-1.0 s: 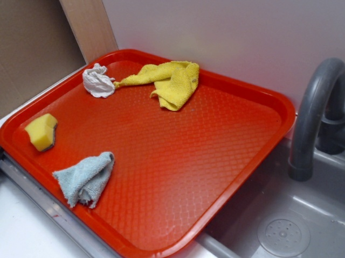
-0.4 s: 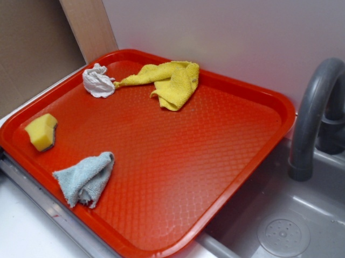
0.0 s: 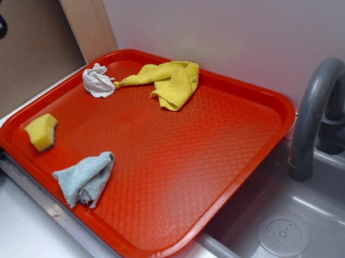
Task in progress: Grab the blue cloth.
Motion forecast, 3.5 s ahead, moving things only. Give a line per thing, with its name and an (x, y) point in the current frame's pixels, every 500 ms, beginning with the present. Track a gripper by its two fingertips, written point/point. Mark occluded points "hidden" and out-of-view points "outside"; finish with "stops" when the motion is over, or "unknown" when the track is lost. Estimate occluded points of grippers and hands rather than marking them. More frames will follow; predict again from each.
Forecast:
blue cloth: (86, 179) (86, 179) (86, 179) (85, 180) (85, 181) (73, 169) (68, 80) (45, 23)
robot's right gripper: outside (32, 99)/(49, 97) (63, 143)/(85, 156) (88, 177)/(111, 195) (84, 189)/(104, 207) (71, 178)/(80, 189) (67, 73)/(74, 75) (45, 7)/(49, 8)

